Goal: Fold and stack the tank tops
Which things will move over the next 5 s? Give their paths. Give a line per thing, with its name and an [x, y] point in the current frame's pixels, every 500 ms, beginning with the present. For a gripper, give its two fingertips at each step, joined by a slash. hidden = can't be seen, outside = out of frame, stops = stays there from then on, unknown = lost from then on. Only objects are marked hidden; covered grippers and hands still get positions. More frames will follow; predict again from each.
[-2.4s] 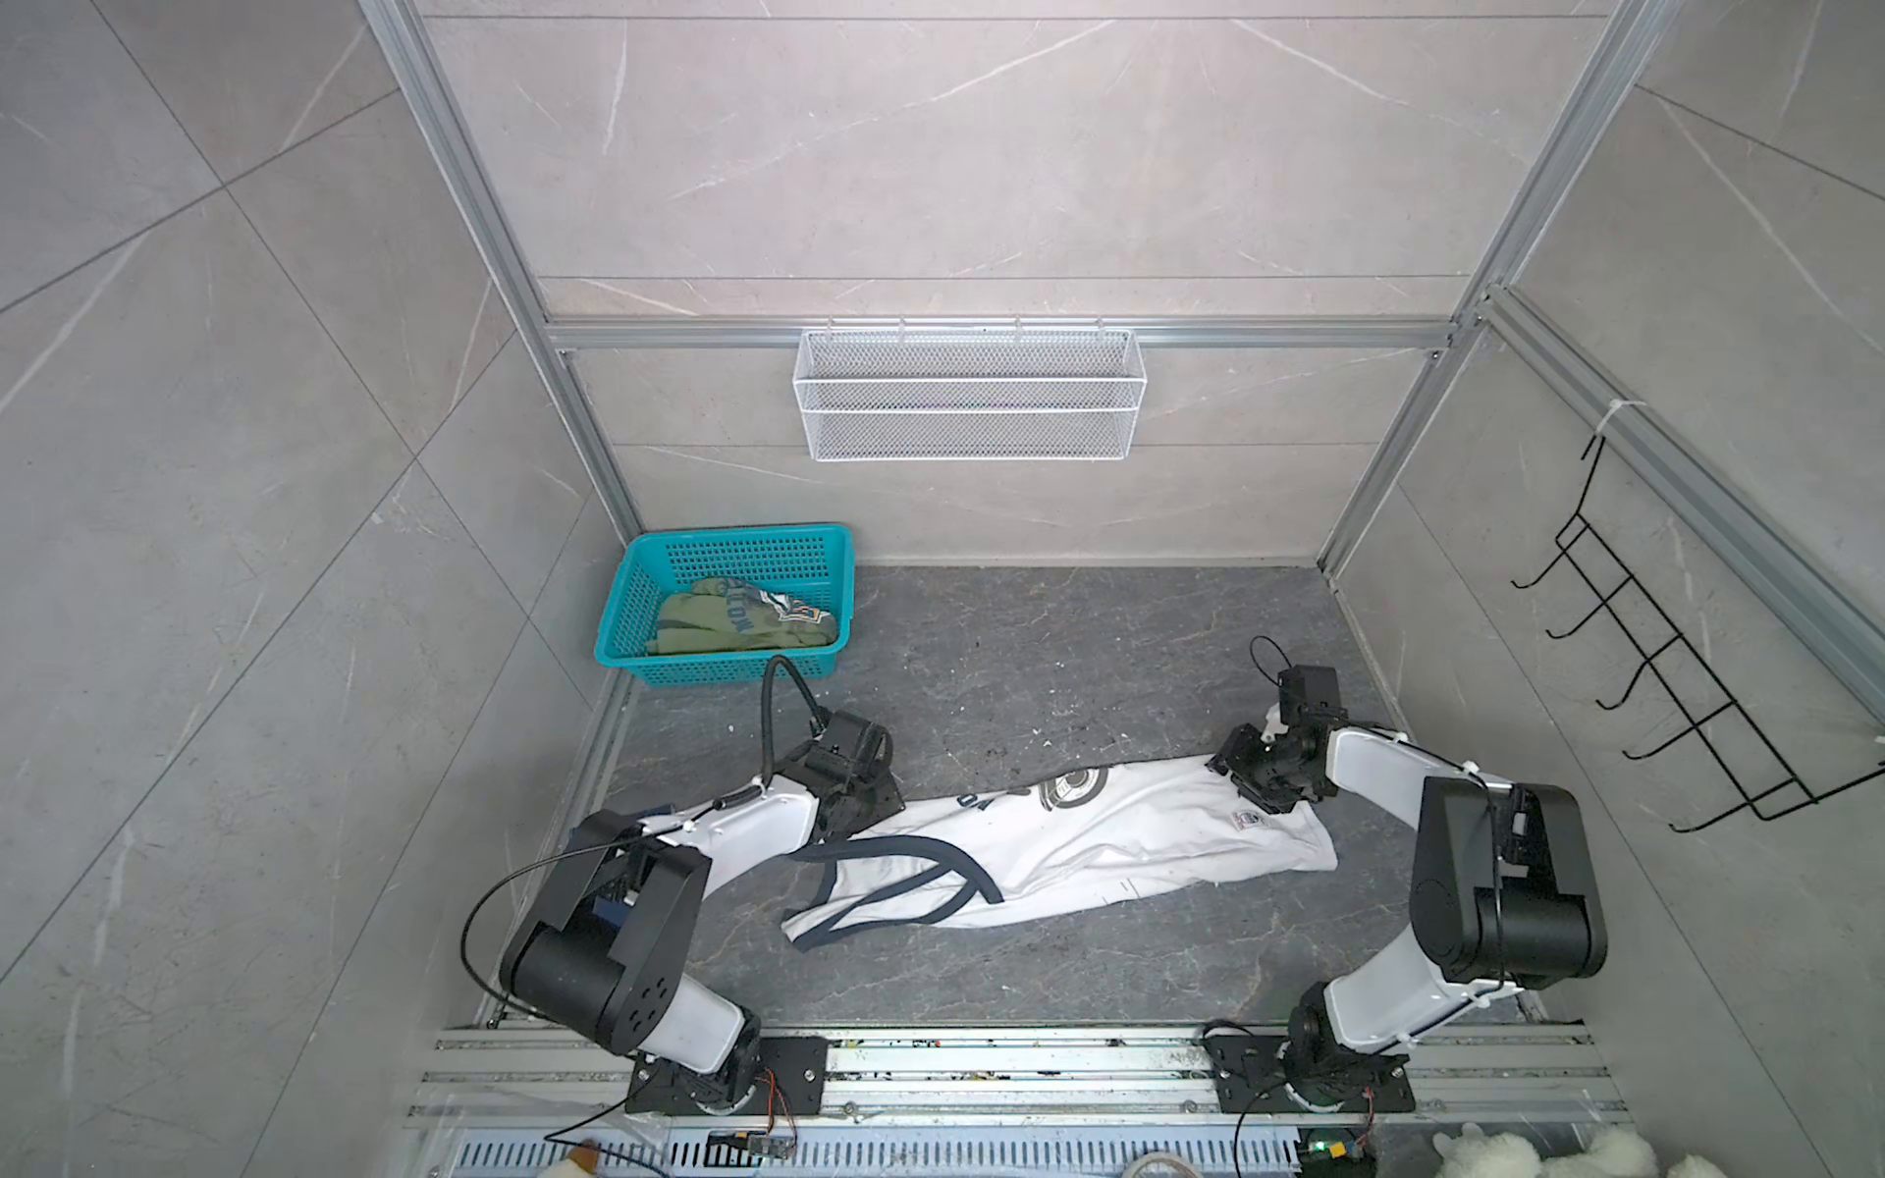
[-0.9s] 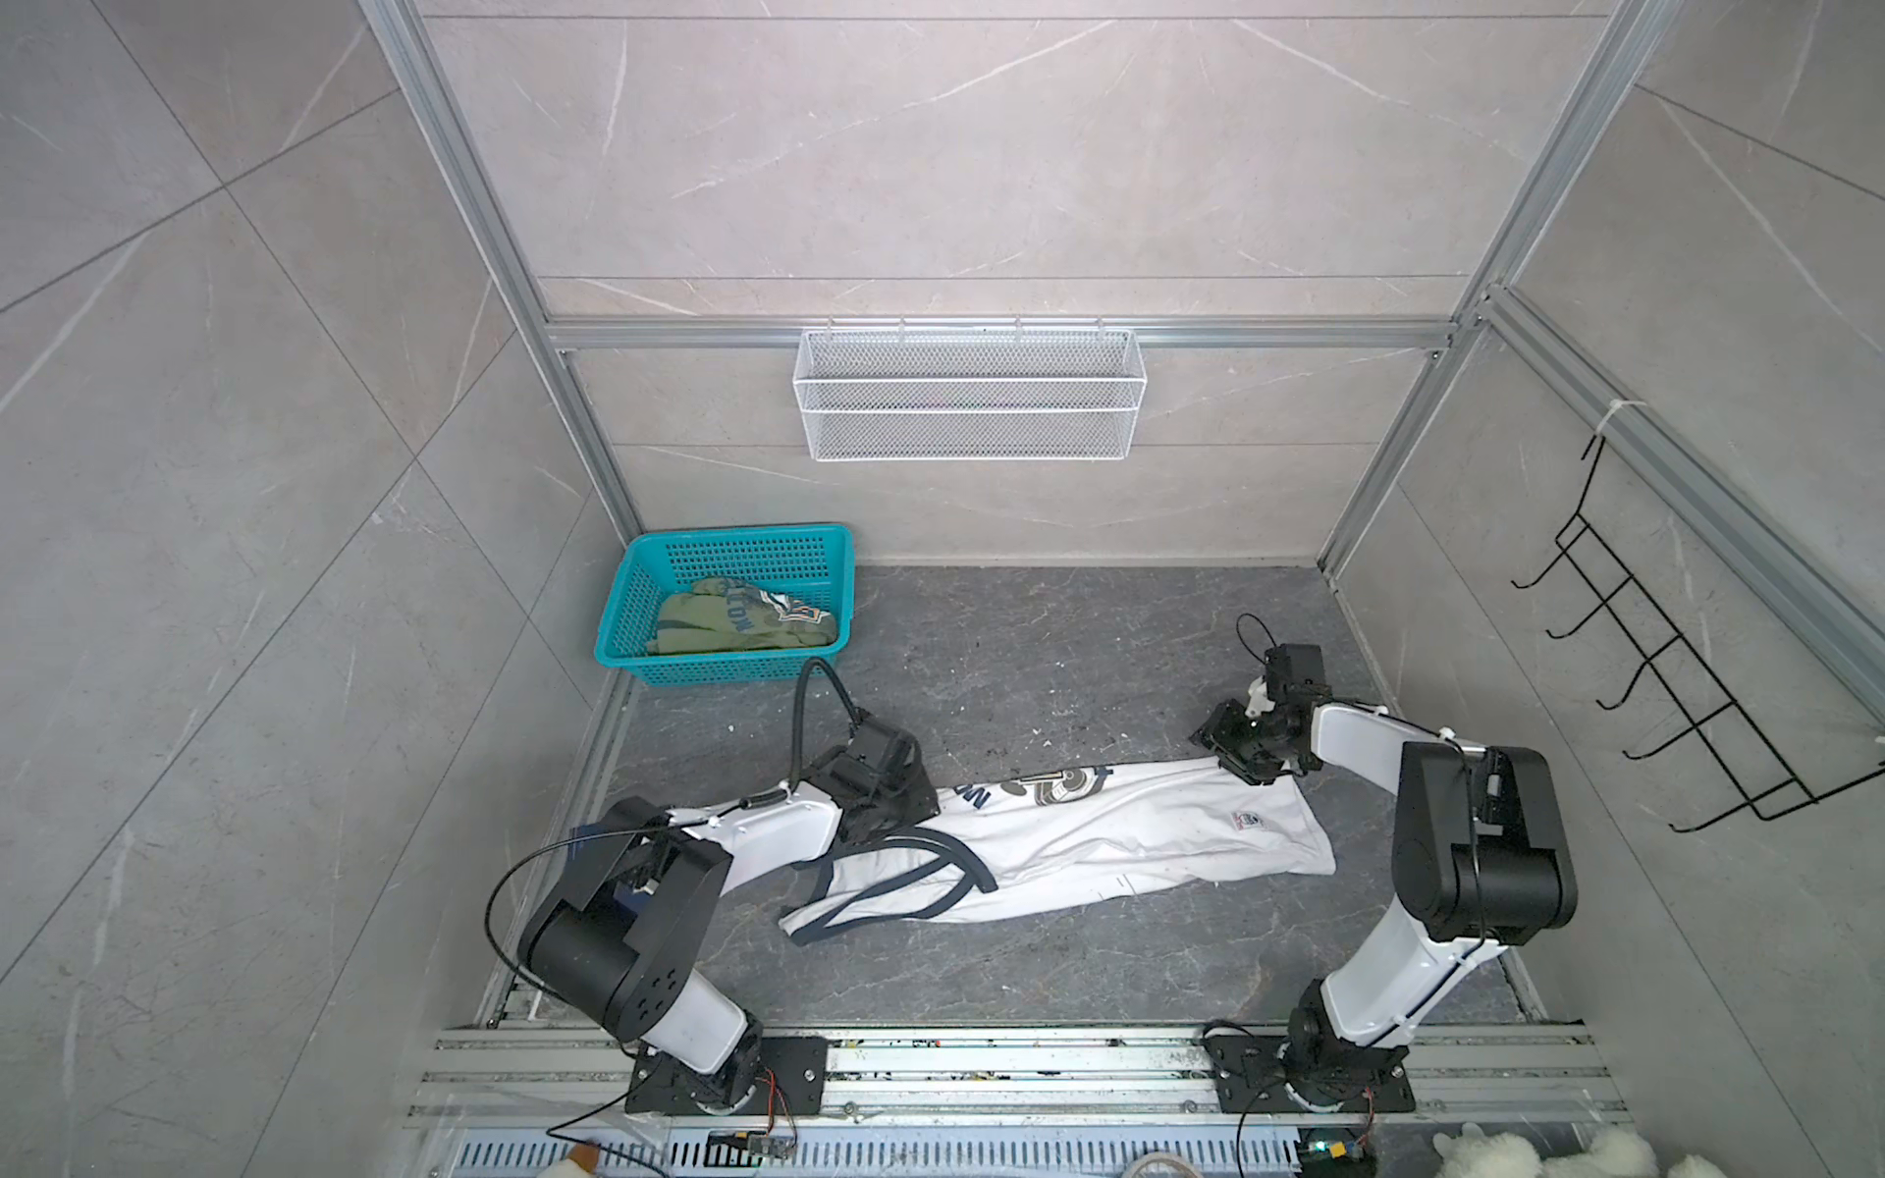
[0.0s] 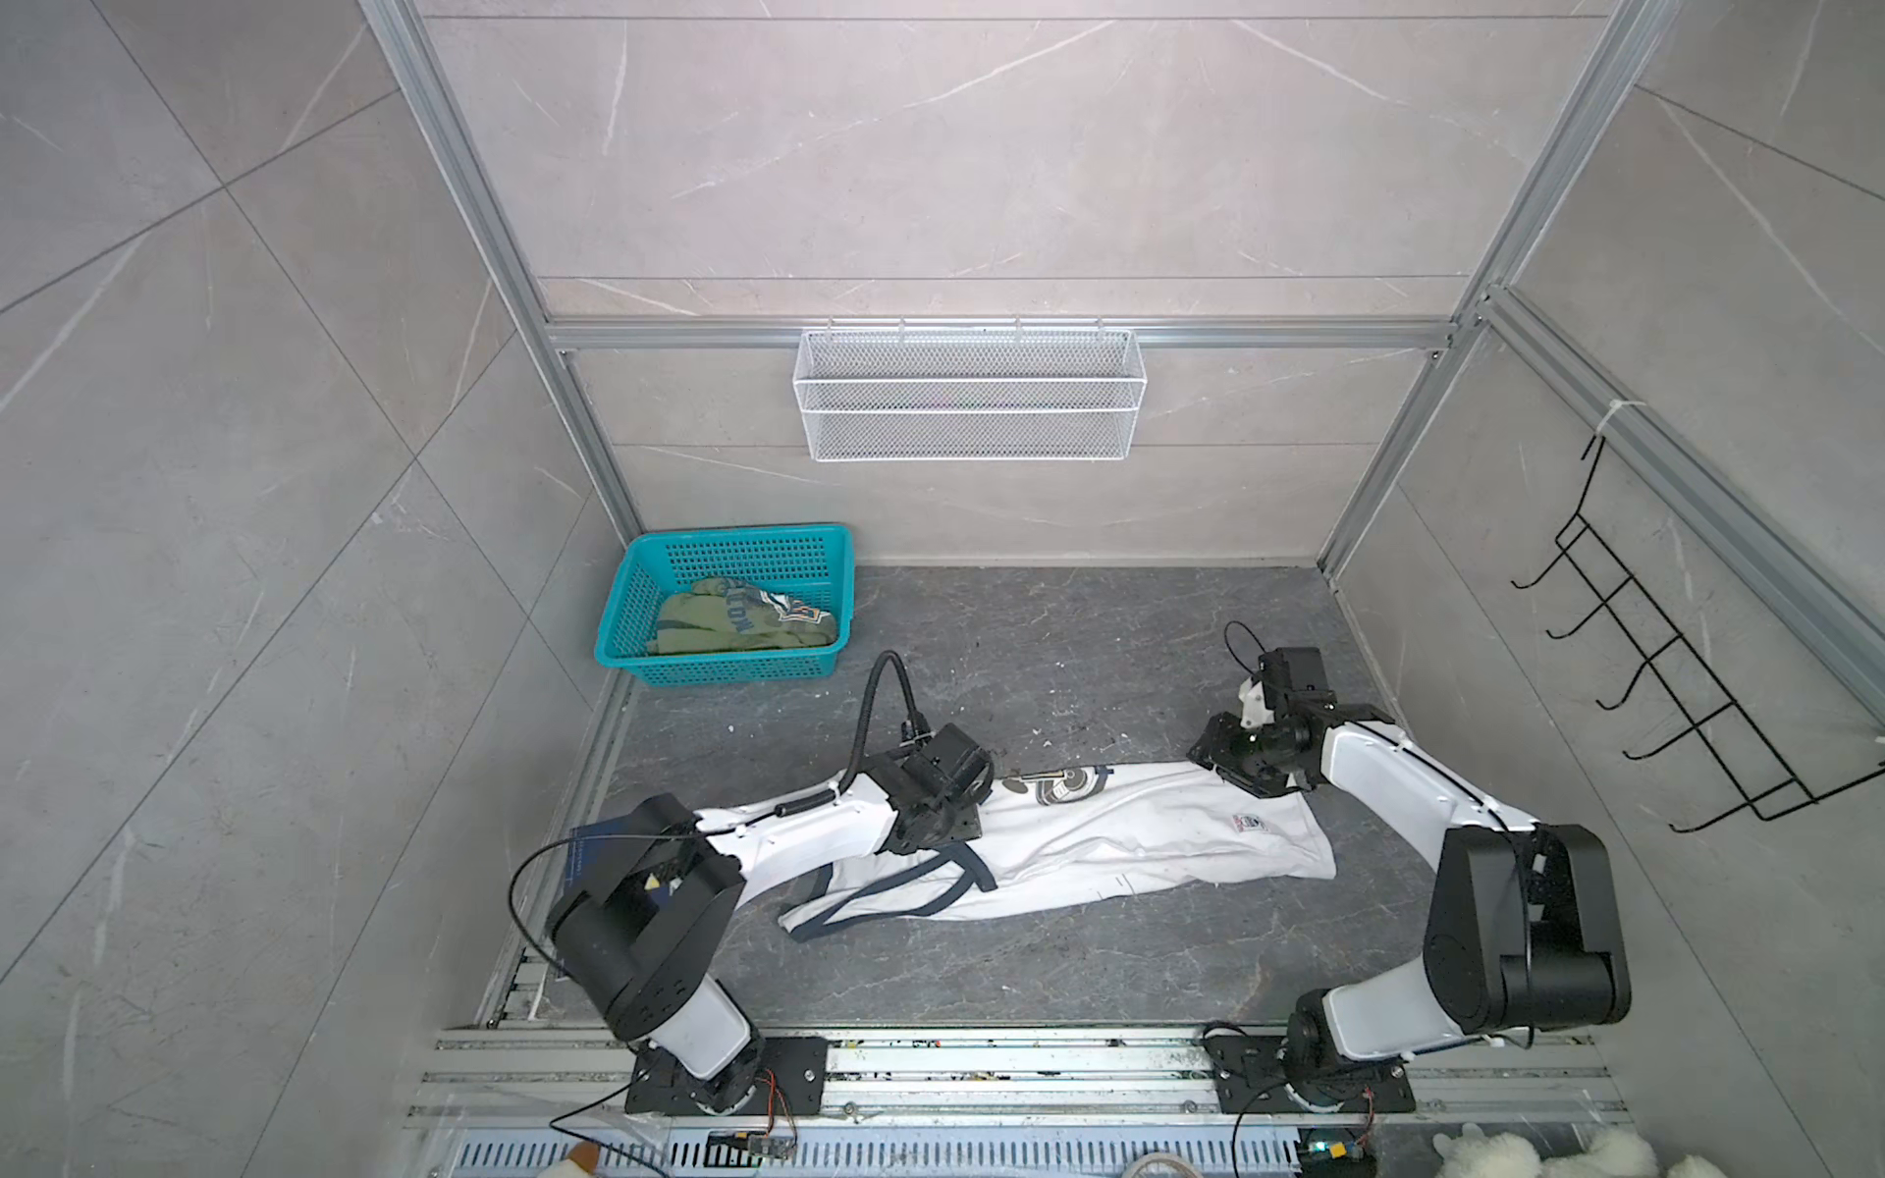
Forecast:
white tank top with navy trim: [1066, 839] [1066, 828] [1138, 803] [1143, 801] [1143, 801] [1143, 801] [1126, 789] [1110, 778] [1102, 772] [1102, 772] [1085, 761]
robot's left gripper: [926, 823]/[966, 813] [949, 781]/[987, 773] [1036, 688]/[1072, 687] [1013, 740]/[1052, 732] [1019, 749]/[1040, 742] [1033, 733]/[1033, 733] [1016, 697]/[1016, 697] [975, 701]/[999, 698] [898, 627]/[938, 610] [905, 644]/[927, 633] [924, 597]/[928, 595]
robot's right gripper: [1189, 755]/[1220, 773] [1199, 797]/[1223, 827] [1242, 824]/[1258, 863] [1275, 793]/[1300, 829] [1273, 799]/[1299, 834] [1272, 801]/[1298, 836] [1262, 806]/[1289, 840] [1198, 803]/[1229, 830] [1194, 788]/[1225, 814] [1192, 800]/[1223, 825] [1192, 811]/[1225, 837]

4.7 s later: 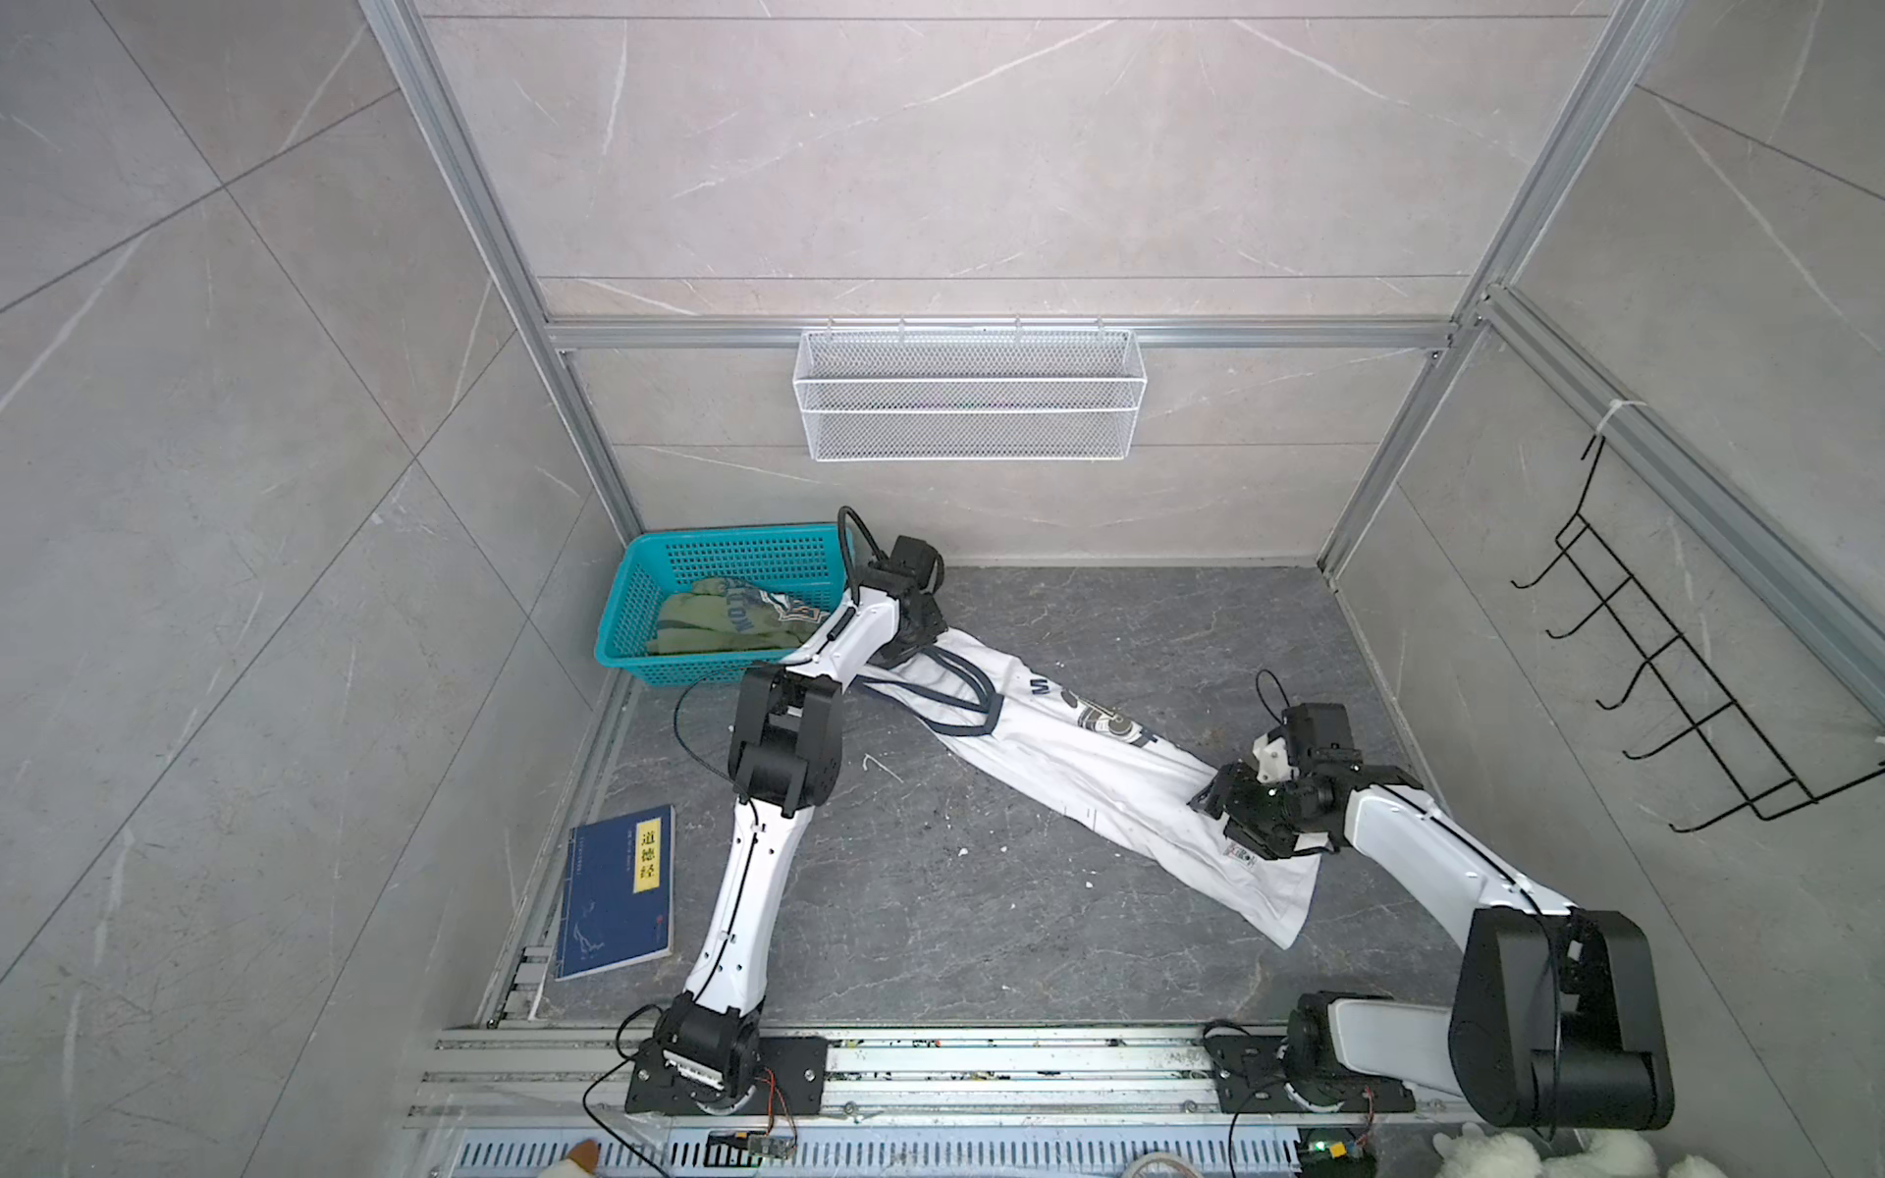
white tank top with navy trim: [1102, 772] [1075, 754] [1069, 751] [1069, 751] [1069, 751] [1069, 755] [1063, 769] [1053, 788] stops
robot's left gripper: [918, 632]/[926, 628] [915, 593]/[920, 590] [906, 599]/[935, 581] [980, 634]/[1023, 619] [1017, 669]/[1055, 658] [1011, 638]/[1046, 627] [1047, 634]/[1081, 624] [996, 645]/[1039, 634] [902, 627]/[939, 609] [915, 623]/[932, 614] [935, 591]/[943, 590]
robot's right gripper: [1192, 804]/[1223, 829] [1195, 813]/[1228, 839] [1199, 822]/[1233, 848] [1205, 781]/[1239, 805] [1185, 820]/[1220, 843] [1152, 816]/[1210, 856] [1073, 903]/[1141, 926] [1055, 877]/[1134, 884] [1067, 896]/[1145, 887] [1059, 912]/[1135, 905] [1055, 915]/[1131, 907]

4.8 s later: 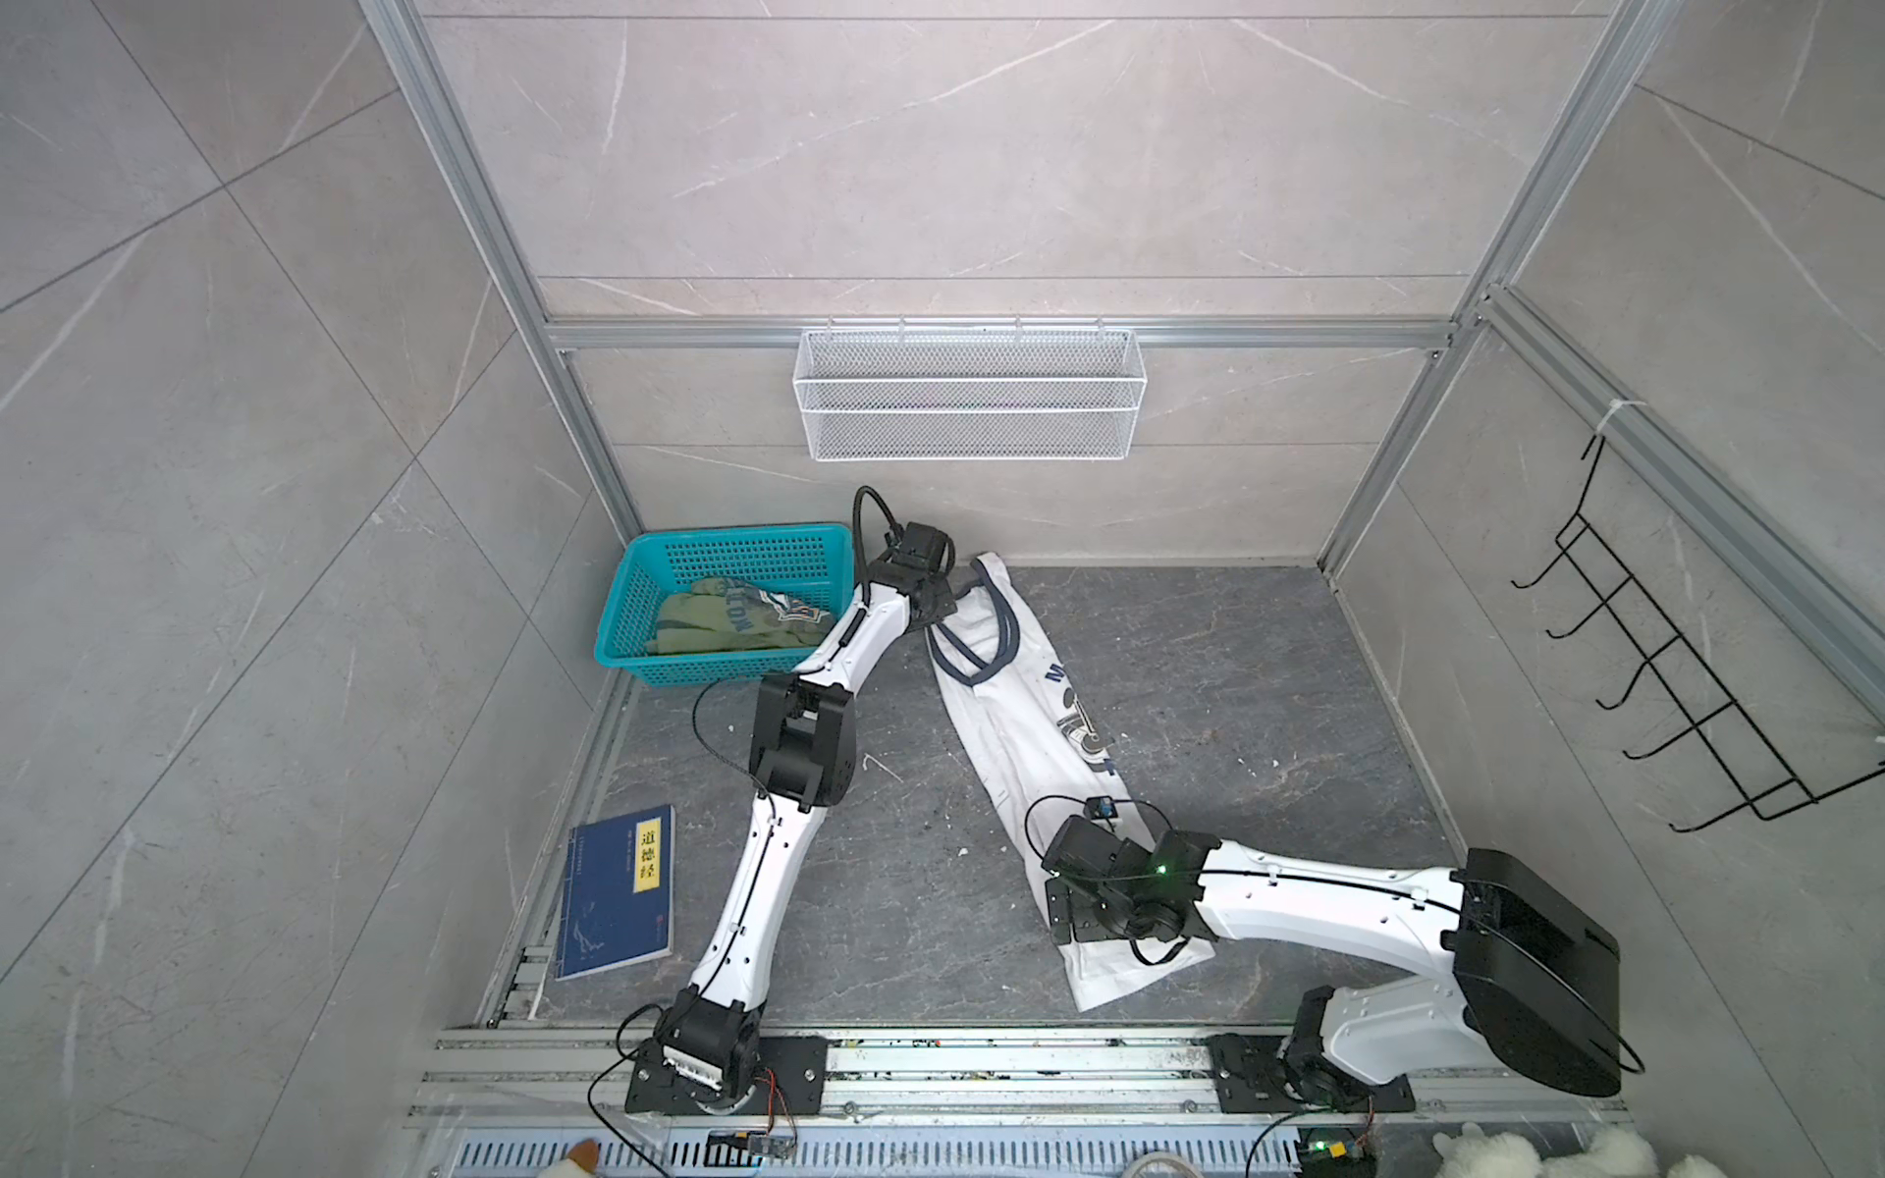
white tank top with navy trim: [1049, 786] [1038, 790] [1032, 796] [1034, 801] [1033, 801] [1029, 801] [1019, 801] [1017, 803] [1007, 785] [991, 745] [982, 722]
robot's left gripper: [930, 601]/[936, 598] [935, 568]/[943, 567] [920, 597]/[953, 593] [910, 710]/[952, 697] [953, 926]/[1000, 917] [971, 979]/[1021, 971] [988, 993]/[1020, 987] [997, 999]/[997, 998] [962, 988]/[963, 988] [931, 803]/[932, 803] [932, 717]/[932, 716]
robot's right gripper: [1057, 914]/[1132, 907] [1040, 940]/[1114, 924] [986, 977]/[1057, 946] [1084, 893]/[1158, 888] [1107, 957]/[1165, 961] [1097, 972]/[1131, 976] [1083, 994]/[1106, 995] [1095, 992]/[1114, 993] [1075, 989]/[1089, 987] [1051, 826]/[1065, 827] [1037, 747]/[1052, 749]

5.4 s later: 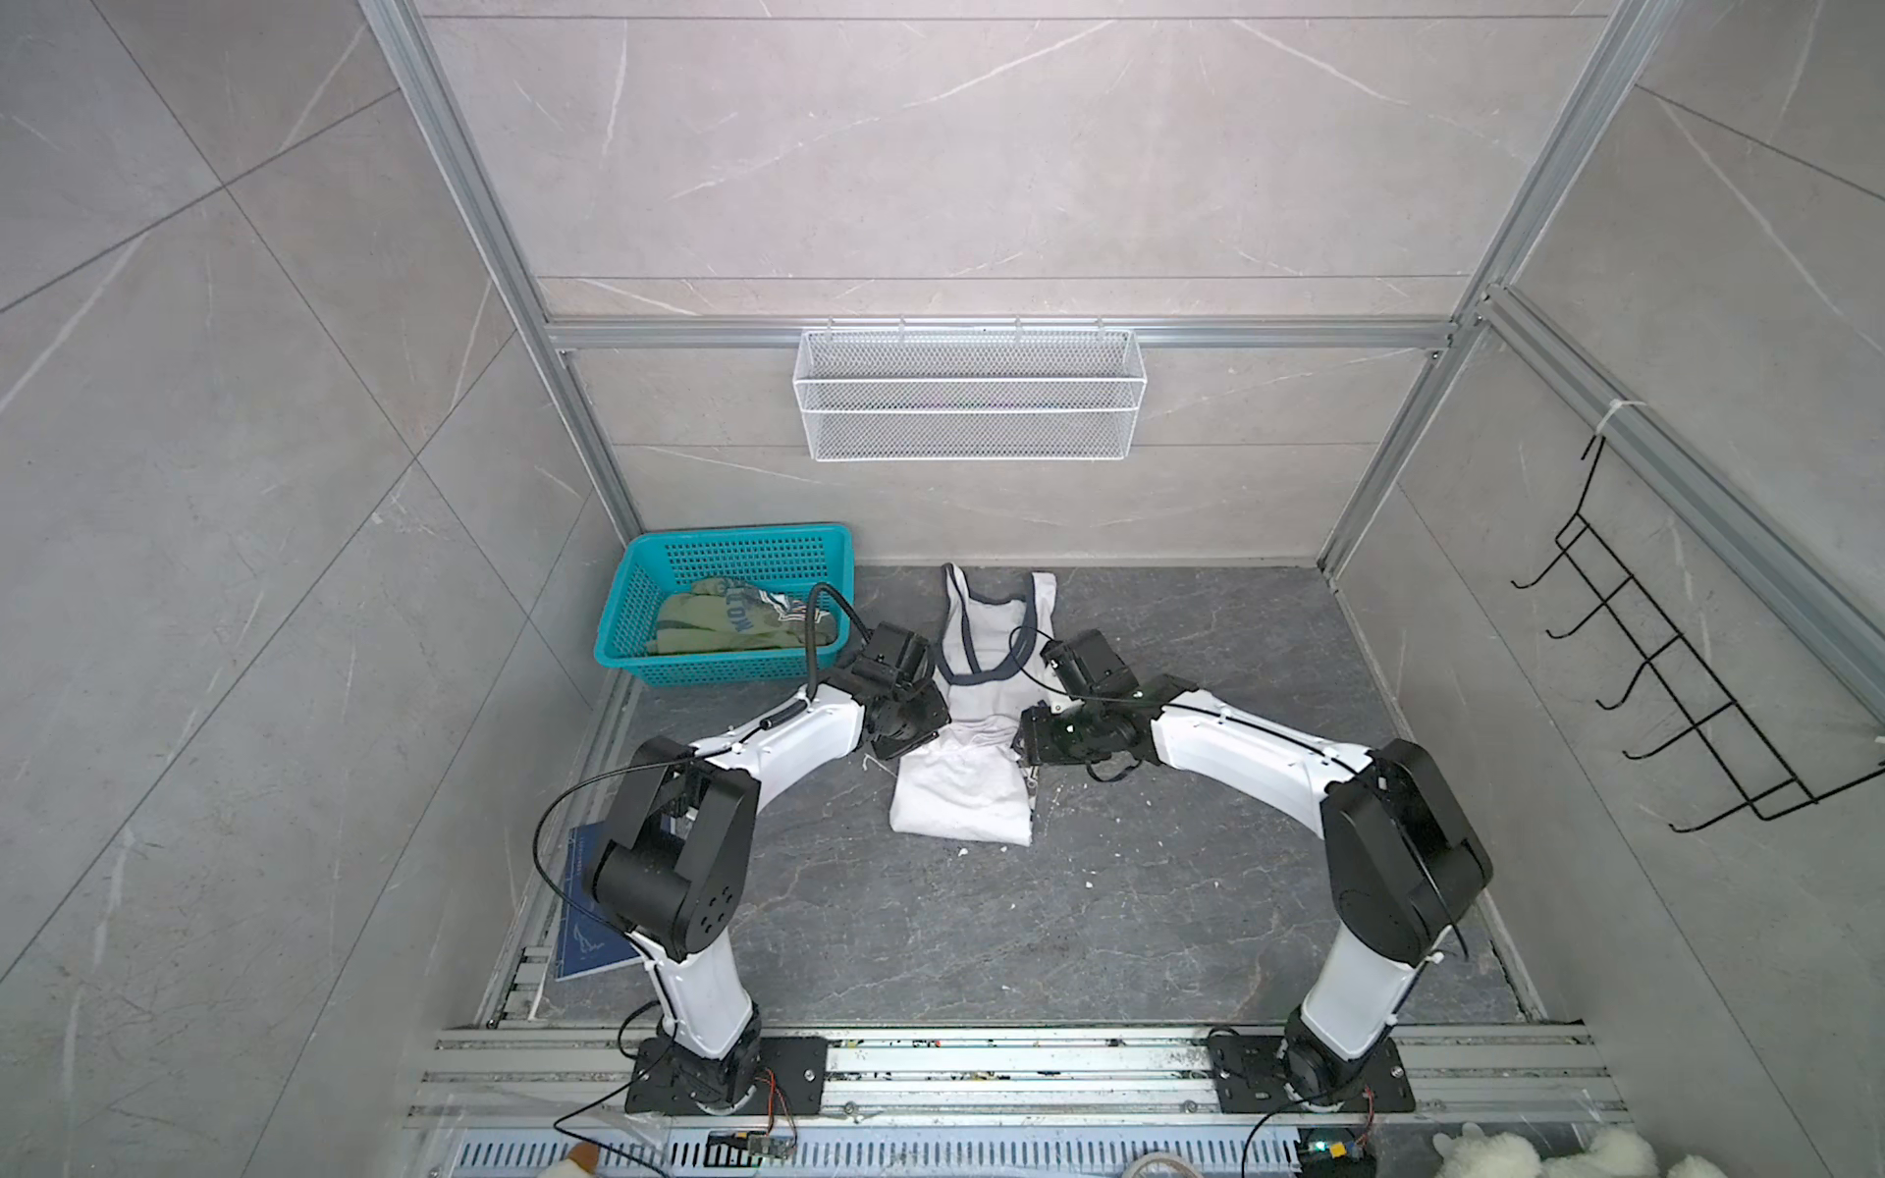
robot's left gripper: [935, 723]/[935, 723] [937, 724]/[937, 724] [947, 713]/[947, 713] [950, 709]/[951, 709] [940, 697]/[949, 692] [907, 705]/[932, 693] [957, 712]/[983, 703] [928, 697]/[953, 686] [895, 703]/[937, 687] [882, 817]/[928, 798] [900, 804]/[930, 788]
robot's right gripper: [1014, 746]/[1047, 745] [999, 735]/[1026, 731] [1021, 718]/[1022, 718] [1028, 711]/[1029, 711] [1020, 685]/[1033, 683] [1032, 695]/[1055, 690] [1035, 711]/[1055, 708] [1017, 695]/[1029, 693] [1057, 707]/[1087, 706] [1062, 825]/[1093, 837] [1019, 817]/[1042, 832]

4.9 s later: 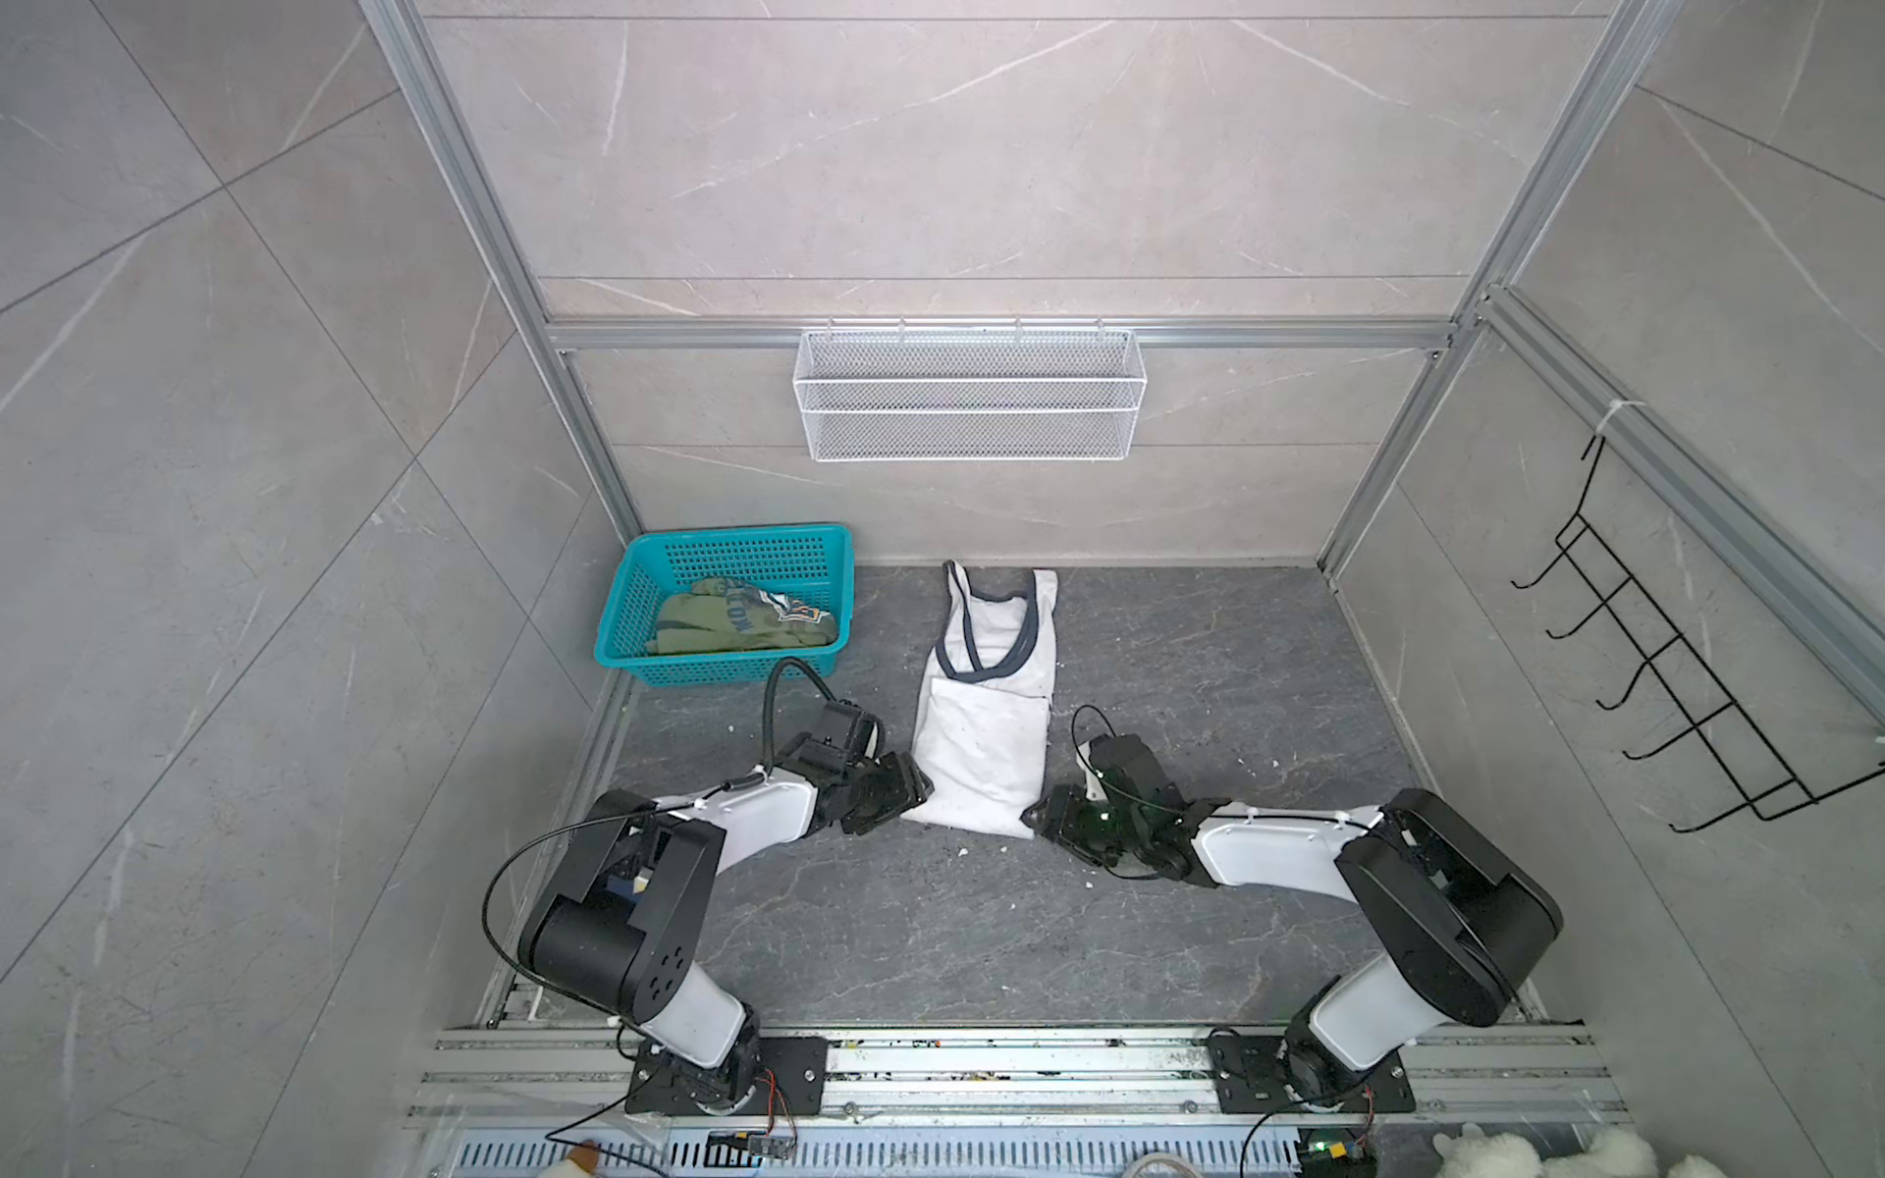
white tank top with navy trim: [987, 707] [987, 710] [984, 721] [986, 757] [998, 754] [992, 736] [987, 732] [990, 724] [987, 713] stops
robot's left gripper: [898, 805]/[932, 788] [910, 803]/[927, 793] [924, 816]/[925, 816] [939, 848]/[940, 848] [952, 804]/[953, 803] [929, 749]/[930, 749] [929, 686]/[929, 685] [940, 666]/[941, 665] [942, 653]/[945, 651] [941, 637]/[974, 612] [947, 646]/[982, 626]
robot's right gripper: [1023, 818]/[1048, 833] [1009, 828]/[1024, 838] [1029, 831]/[1030, 832] [1069, 846]/[1071, 846] [1077, 801]/[1078, 802] [1055, 749]/[1057, 749] [1042, 681]/[1044, 682] [1038, 661]/[1039, 661] [1031, 646]/[1032, 647] [1028, 636]/[1056, 644] [1030, 648]/[1062, 654]

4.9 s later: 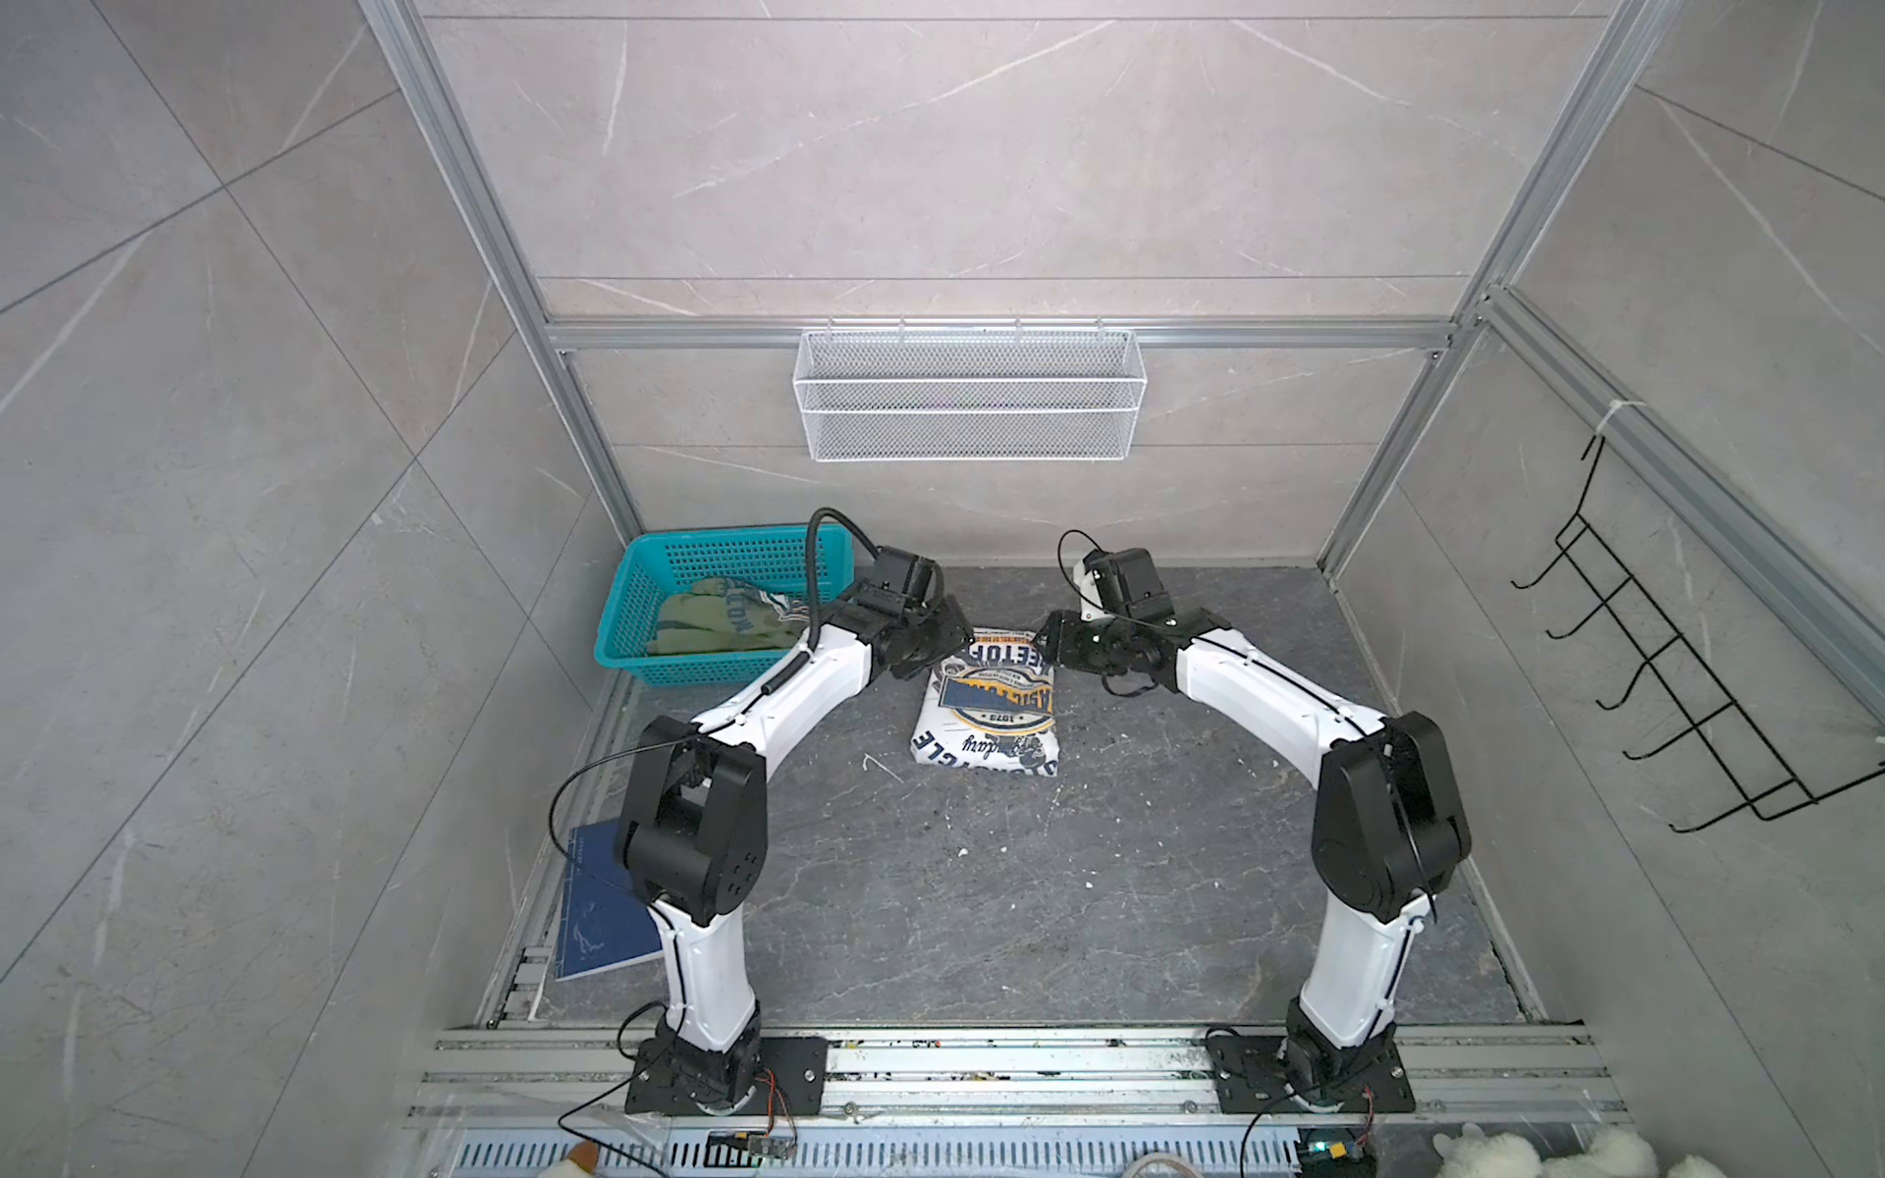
white tank top with navy trim: [987, 704] [987, 704] [978, 692] [978, 692] [978, 692] [1003, 692] [1078, 691] [1125, 689] [1125, 689] [1145, 685] [1173, 680]
robot's left gripper: [937, 646]/[973, 625] [956, 656]/[987, 639] [933, 643]/[969, 625] [900, 664]/[950, 643] [910, 706]/[951, 688] [945, 703]/[979, 686] [1062, 693]/[1097, 678] [943, 706]/[982, 686] [882, 738]/[927, 718] [875, 736]/[922, 717] [862, 730]/[911, 711]
robot's right gripper: [1035, 642]/[1067, 648] [1011, 652]/[1035, 656] [1013, 629]/[1045, 634] [1041, 662]/[1088, 668] [958, 712]/[1007, 706] [1013, 706]/[1060, 705] [1131, 683]/[1182, 694] [1075, 695]/[1133, 697] [1043, 692]/[1103, 673] [1097, 679]/[1145, 662] [1121, 674]/[1172, 655]

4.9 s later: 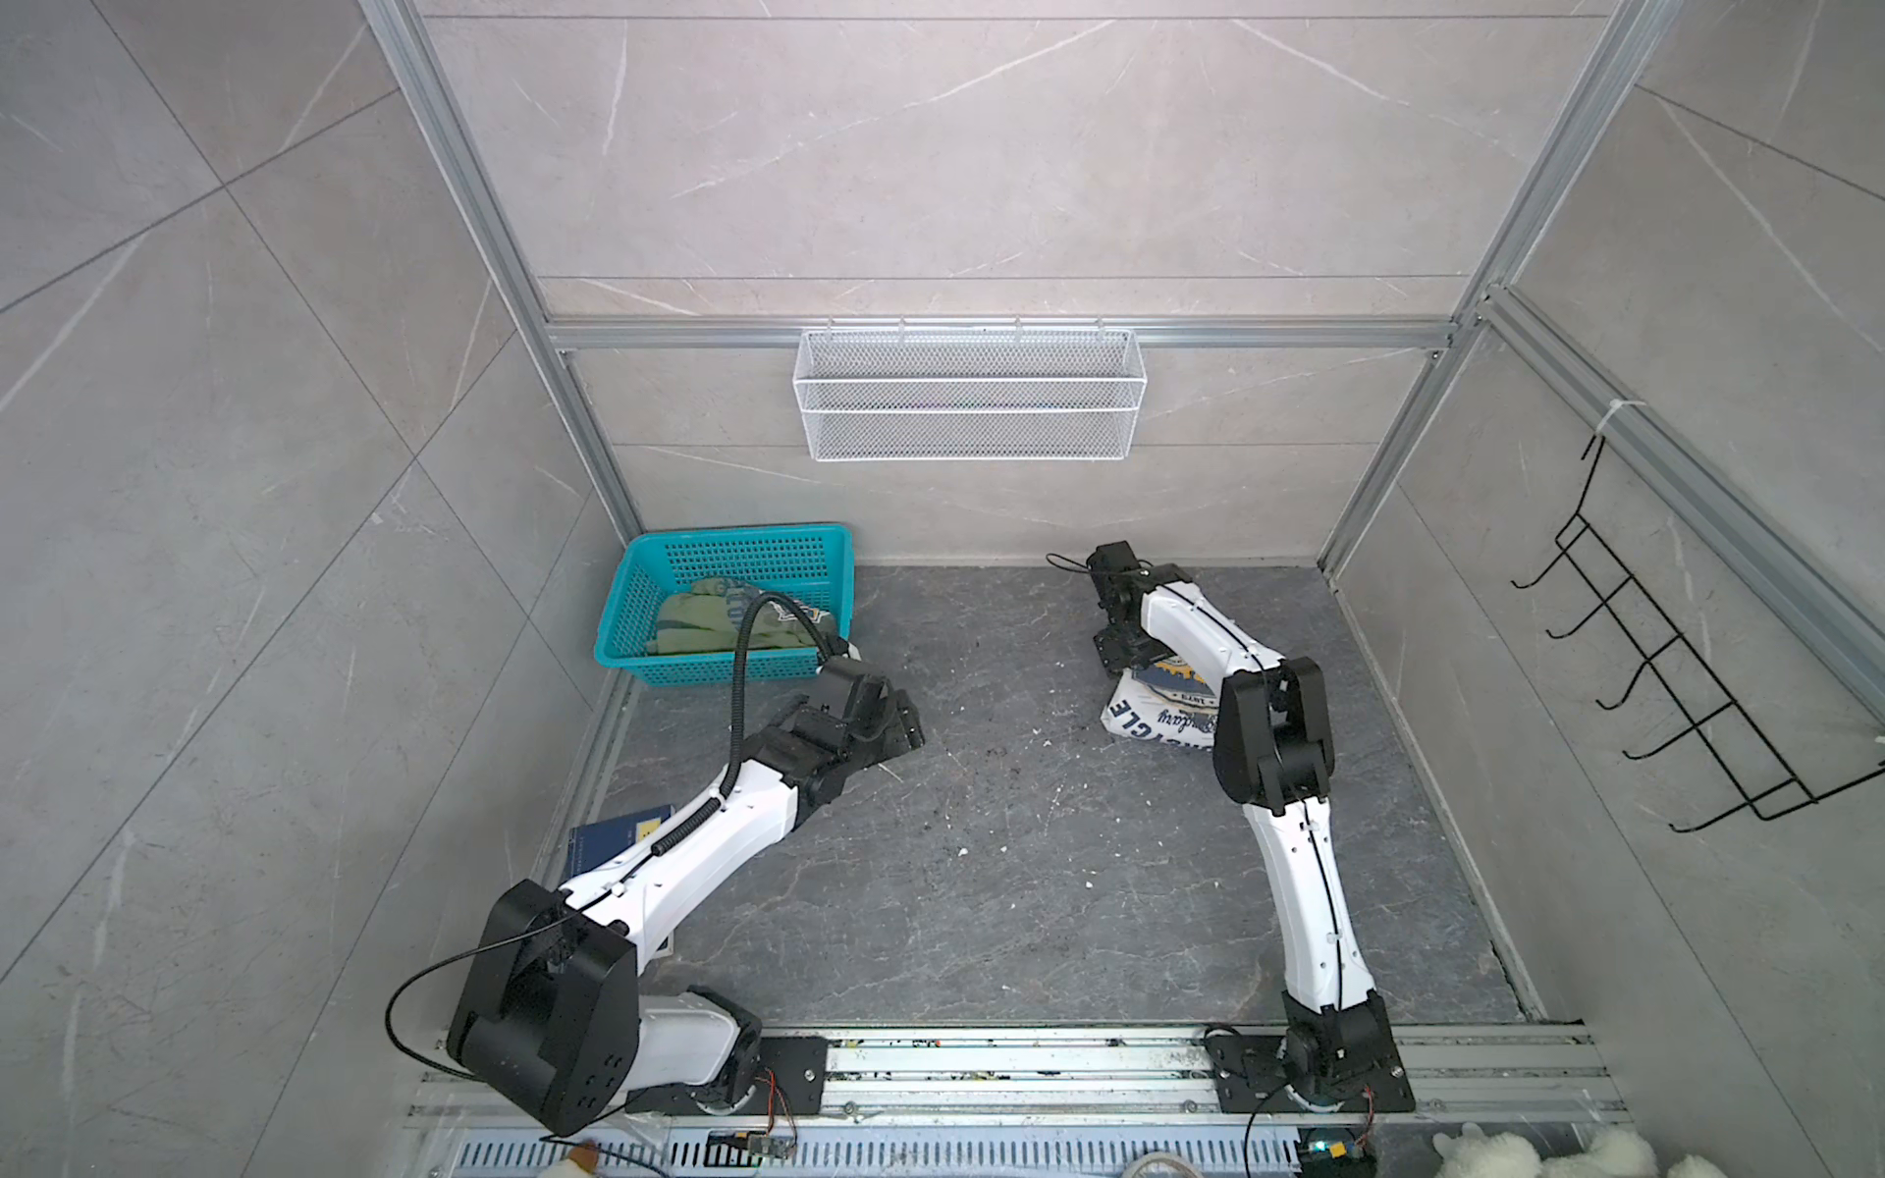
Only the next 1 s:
robot's right gripper: [1123, 666]/[1168, 648] [1139, 688]/[1202, 687] [1119, 753]/[1176, 766]

